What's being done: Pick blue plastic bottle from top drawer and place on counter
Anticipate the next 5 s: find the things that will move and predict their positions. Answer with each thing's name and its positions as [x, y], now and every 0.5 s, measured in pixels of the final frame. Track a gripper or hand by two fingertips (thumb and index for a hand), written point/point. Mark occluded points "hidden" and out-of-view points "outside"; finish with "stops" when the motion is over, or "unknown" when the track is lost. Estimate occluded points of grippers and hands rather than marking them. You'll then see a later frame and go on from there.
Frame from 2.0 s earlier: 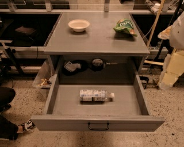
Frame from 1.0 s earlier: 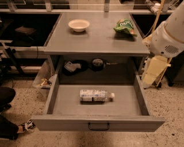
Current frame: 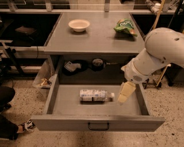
robot gripper with yellow fingers: [120, 104]/[119, 94] [115, 103]/[114, 93] [100, 97]/[99, 89] [90, 93]/[89, 87] [91, 94]/[90, 87] [90, 99]/[90, 90] [89, 105]/[90, 92] [86, 108]/[88, 93] [85, 108]/[87, 93] [84, 105]/[86, 93] [85, 102]/[86, 94]

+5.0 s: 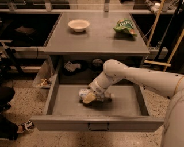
clear plastic bottle with blue and white label: [95, 95] [110, 89] [125, 82] [125, 80] [132, 56] [139, 32] [137, 24] [125, 9] [110, 3] [102, 14] [98, 24]
robot gripper with yellow fingers: [85, 102]/[86, 94] [102, 93]/[102, 84] [119, 84]/[118, 75] [119, 82]/[118, 73] [126, 60]/[124, 50] [132, 39]/[129, 28] [129, 31]/[127, 21] [116, 16]/[116, 6] [101, 10]/[102, 0] [97, 22]/[98, 12] [93, 31]/[94, 22]
human hand: outside outside outside outside outside outside outside [3, 58]/[3, 61] [9, 79]/[7, 83] outside outside

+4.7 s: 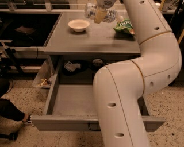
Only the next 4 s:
clear plastic bottle with blue and white label: [102, 14] [96, 29] [95, 34] [95, 34] [95, 34] [95, 37] [94, 40] stops
robot gripper with yellow fingers: [97, 22]/[98, 12] [91, 36]/[93, 26] [90, 40]/[92, 31] [90, 41]/[92, 31] [90, 41]/[92, 31] [90, 45]/[91, 30] [91, 46]/[91, 28] [91, 34]/[90, 20] [89, 5]/[88, 0]

